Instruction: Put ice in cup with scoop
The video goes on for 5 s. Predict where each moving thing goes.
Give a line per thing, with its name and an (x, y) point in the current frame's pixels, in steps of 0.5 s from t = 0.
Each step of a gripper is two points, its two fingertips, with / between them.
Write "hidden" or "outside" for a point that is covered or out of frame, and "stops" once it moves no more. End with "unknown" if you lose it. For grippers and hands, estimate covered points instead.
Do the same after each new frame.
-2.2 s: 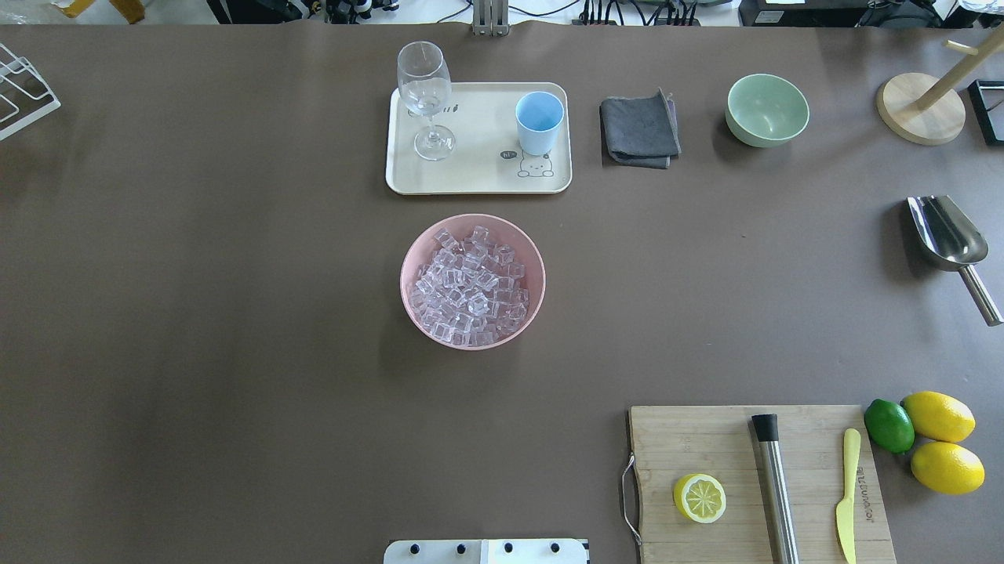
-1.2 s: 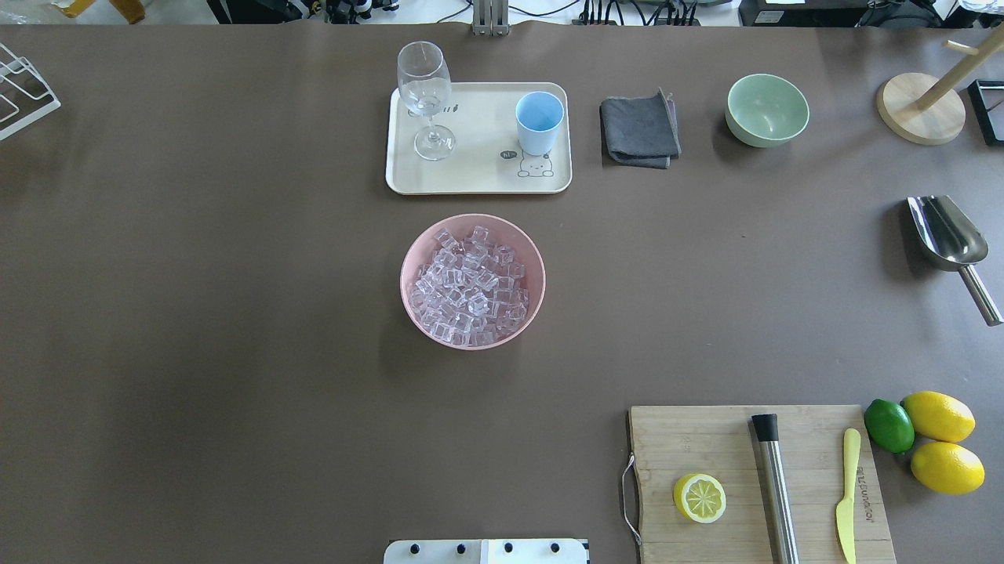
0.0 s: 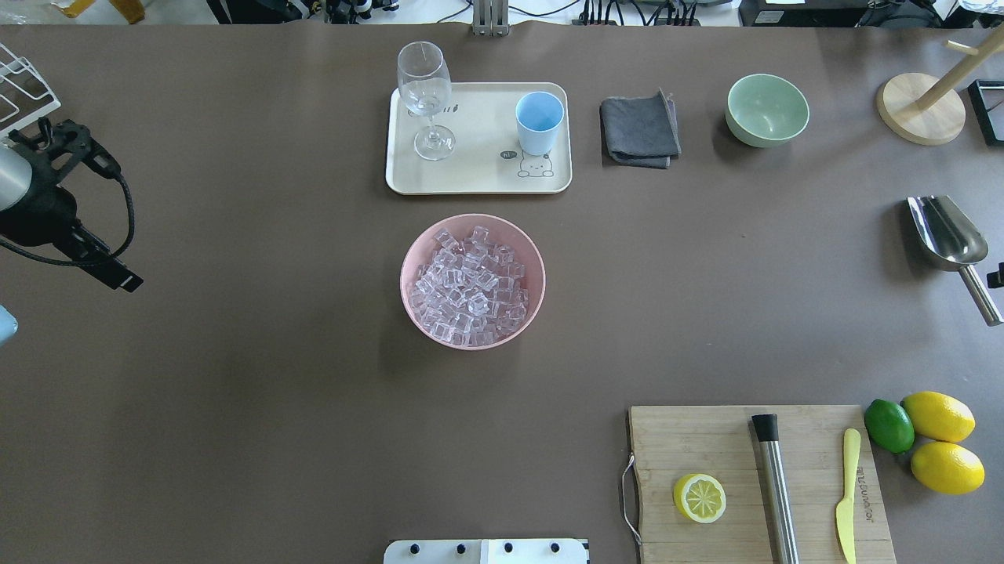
metal scoop: (952, 246) (952, 246) (952, 246) (953, 246) (956, 246) (958, 246) (949, 235) (939, 210) (928, 185) (877, 171) (765, 175)
left gripper: (44, 122)/(47, 133) (126, 136)/(130, 148) (177, 149)/(184, 163) (229, 179)/(236, 192) (283, 220)/(289, 230) (338, 260)/(343, 269) (353, 264)/(356, 272) (356, 262)/(360, 270) (360, 260)/(363, 268) (370, 262)/(373, 270) (388, 270)/(389, 278)
right gripper: (988, 282)/(1001, 266) (970, 291)/(994, 276) (964, 300)/(993, 284) (966, 307)/(995, 291) (970, 309)/(995, 294) (974, 310)/(995, 297) (973, 310)/(993, 298) outside outside outside (880, 185)/(880, 170)

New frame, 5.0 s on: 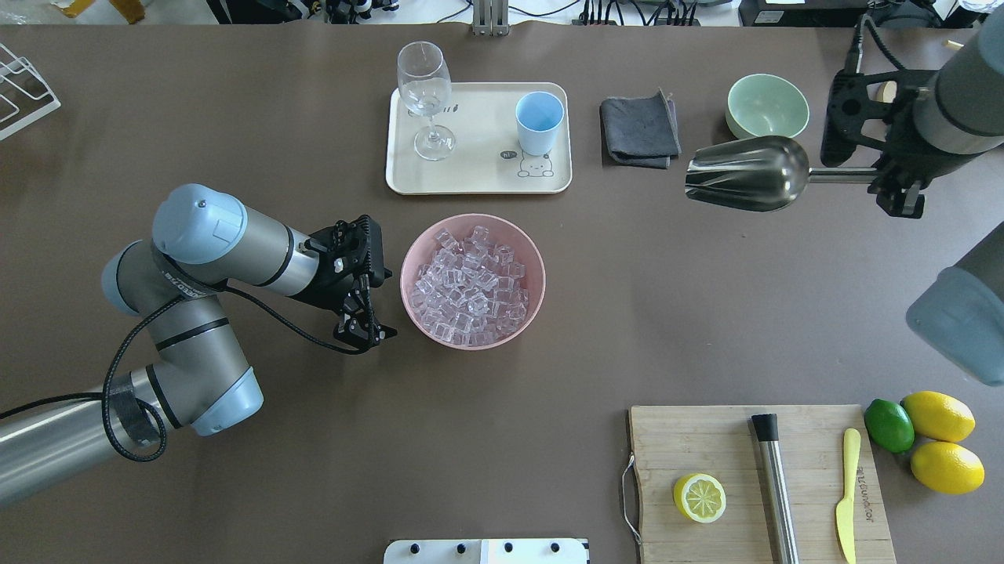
metal scoop: (769, 174) (709, 201) (651, 224) (609, 225) (577, 243) (560, 258) (547, 266) (535, 271) (519, 277) (507, 279) (509, 279)
clear ice cubes: (485, 279) (485, 279) (485, 279) (485, 279) (485, 279) (485, 279) (484, 279) (482, 279) (473, 280) (464, 280) (461, 279)
left gripper: (387, 269)/(389, 277) (394, 278)/(395, 286) (401, 286)/(401, 295) stops
right gripper: (883, 183)/(883, 169) (817, 206)/(817, 192) (753, 225)/(753, 211) (700, 220)/(700, 206) (654, 237)/(654, 223) (629, 255)/(629, 241) (612, 265)/(612, 251) (597, 271)/(597, 257) (580, 278)/(580, 264) (568, 282)/(568, 267) (573, 284)/(573, 269)

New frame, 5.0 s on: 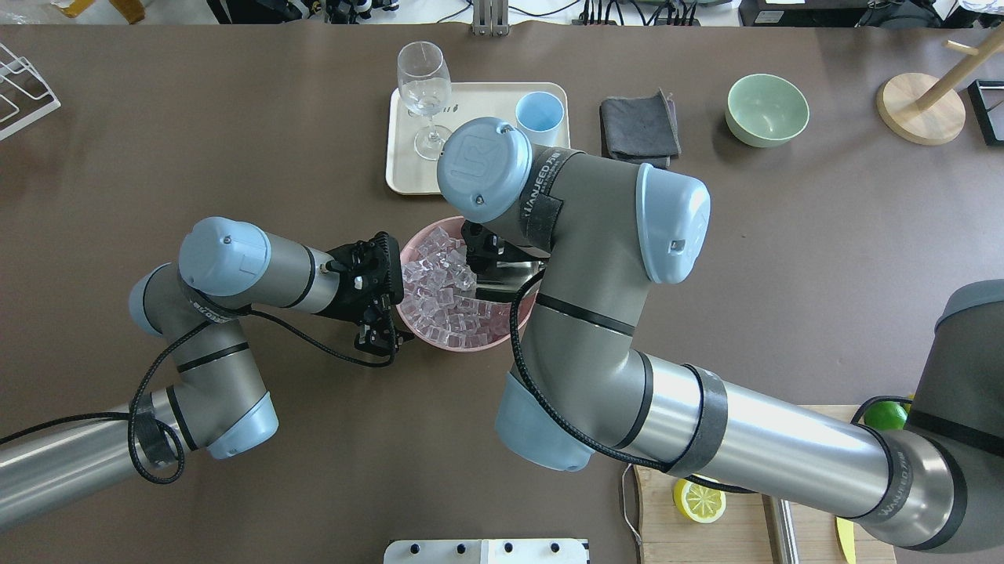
metal scoop: (508, 279) (509, 272) (507, 268) (505, 269) (502, 282) (503, 287) (521, 268) (609, 188) (645, 132) (616, 112) (615, 100)
clear ice cubes: (461, 279) (463, 273) (463, 270) (461, 271) (463, 284) (473, 288) (500, 272) (607, 199) (643, 144) (617, 127) hidden
left gripper: (402, 287)/(402, 296) (402, 287)/(402, 296) (401, 287)/(401, 296) (400, 287)/(400, 296) (399, 287)/(399, 296) (398, 286)/(398, 296) (397, 285)/(397, 295) (395, 281)/(396, 290) (382, 271)/(384, 279) (327, 265)/(331, 273) (211, 216)/(215, 225)
right gripper: (573, 284)/(573, 269) (579, 279)/(579, 265) (580, 277)/(580, 262) (582, 279)/(582, 265) (587, 295)/(588, 281) (596, 306)/(598, 292) (617, 295)/(620, 281) (693, 231)/(700, 219) (708, 179)/(717, 168) (675, 145)/(683, 134) (673, 125)/(680, 114)

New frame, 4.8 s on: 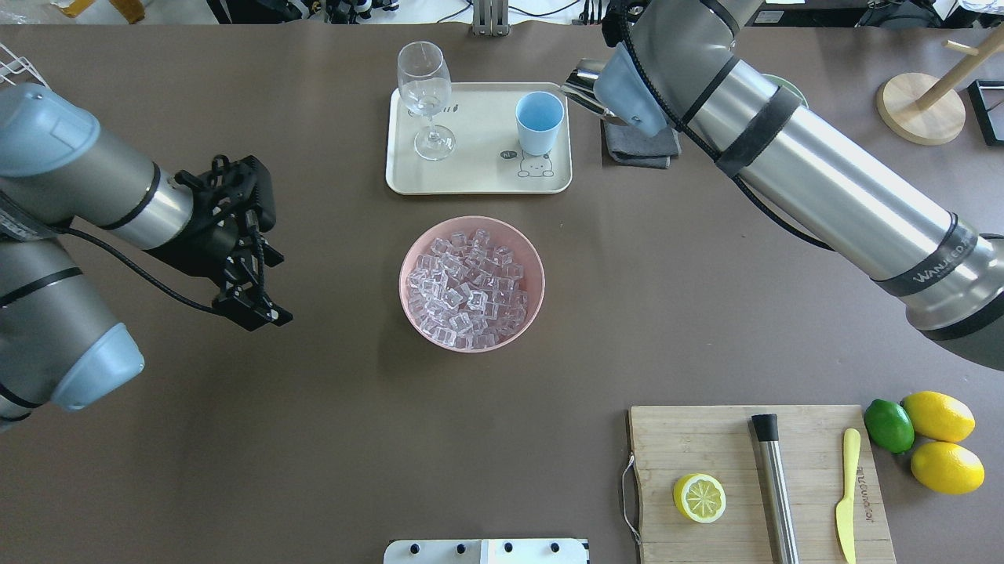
metal scoop: (615, 102) (614, 96) hidden hidden hidden hidden hidden (866, 127) (999, 170) (1002, 187) (985, 208)
left gripper: (276, 252)/(281, 260) (74, 141)/(79, 151) outside outside outside outside outside outside outside outside outside
right gripper: (673, 130)/(681, 119) (672, 115)/(679, 104) (669, 99)/(675, 89) (665, 90)/(671, 79) (659, 83)/(665, 72) (666, 87)/(673, 76) (739, 115)/(748, 104) (916, 179)/(927, 168) outside outside (998, 285)/(1002, 277)

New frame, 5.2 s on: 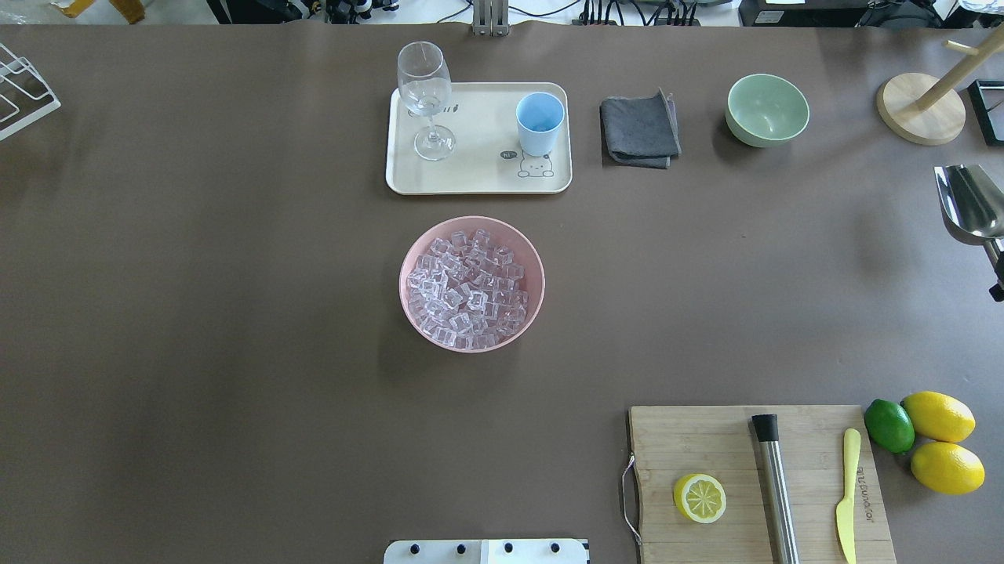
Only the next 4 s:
metal scoop: (977, 218) (964, 232) (961, 236) stops

